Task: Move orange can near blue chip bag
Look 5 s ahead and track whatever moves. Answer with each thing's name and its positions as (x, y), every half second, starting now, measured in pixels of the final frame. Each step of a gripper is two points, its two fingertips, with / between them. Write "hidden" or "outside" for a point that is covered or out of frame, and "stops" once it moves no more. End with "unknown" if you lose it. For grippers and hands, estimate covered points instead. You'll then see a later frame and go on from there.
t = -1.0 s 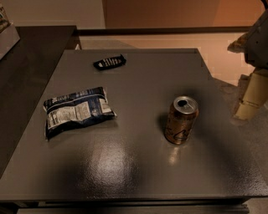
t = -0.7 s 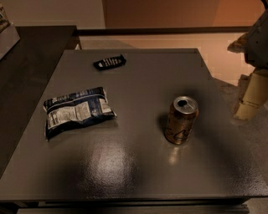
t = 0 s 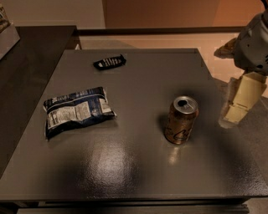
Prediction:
orange soda can: (181, 120) (181, 120) (181, 120) (180, 122) (180, 123) (178, 119) (174, 105) (158, 93) (139, 91) (128, 96) (123, 102)
robot gripper with yellow fingers: (225, 125)/(215, 54) (211, 136)/(199, 64) (197, 148)/(186, 75) (189, 142)/(181, 85) (181, 136)/(176, 96) (174, 127)/(172, 98) (169, 111)/(168, 82) (152, 99)/(154, 70) (131, 97)/(134, 68) (121, 102)/(124, 75) (115, 108)/(119, 81)

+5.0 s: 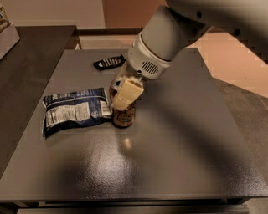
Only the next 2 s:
robot gripper with yellow fingers: (115, 108)/(119, 81) (115, 111)/(119, 85) stops

